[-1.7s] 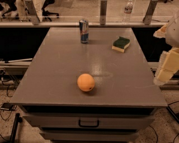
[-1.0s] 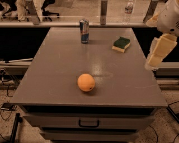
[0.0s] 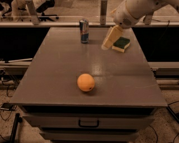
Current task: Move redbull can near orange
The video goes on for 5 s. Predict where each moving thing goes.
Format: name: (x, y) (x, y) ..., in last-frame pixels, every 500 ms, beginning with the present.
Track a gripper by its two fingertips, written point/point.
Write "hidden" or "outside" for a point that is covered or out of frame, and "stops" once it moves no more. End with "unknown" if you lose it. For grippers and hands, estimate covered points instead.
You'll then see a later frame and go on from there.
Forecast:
Red Bull can: (84, 31) (84, 31) (84, 31) (84, 31) (84, 31) (84, 31) (85, 29) (88, 25) (92, 20) (93, 27) (93, 28)
robot gripper: (104, 48)/(110, 15) (99, 43)/(105, 13) (94, 39)/(100, 11) (89, 35)/(95, 11) (86, 34)/(91, 16) (83, 32)/(87, 20) (82, 29)/(85, 21) (84, 24)/(86, 19) (88, 19)/(90, 14) (88, 27)/(91, 21) (88, 27)/(91, 22)

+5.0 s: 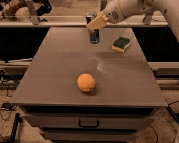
Red Bull can: (93, 28) (94, 35) (94, 41) (95, 46) (96, 51) (98, 54) (101, 58) (104, 63) (106, 67) (108, 71) (107, 73)
robot gripper: (88, 27)/(91, 22) (89, 34)/(93, 27) (90, 40)/(95, 32) (91, 46)/(96, 37) (93, 51)/(97, 42) (95, 55)/(99, 46) (98, 60)/(103, 50) (100, 65)/(105, 54) (102, 69)/(108, 58) (104, 74)/(110, 62) (103, 76)/(109, 64)

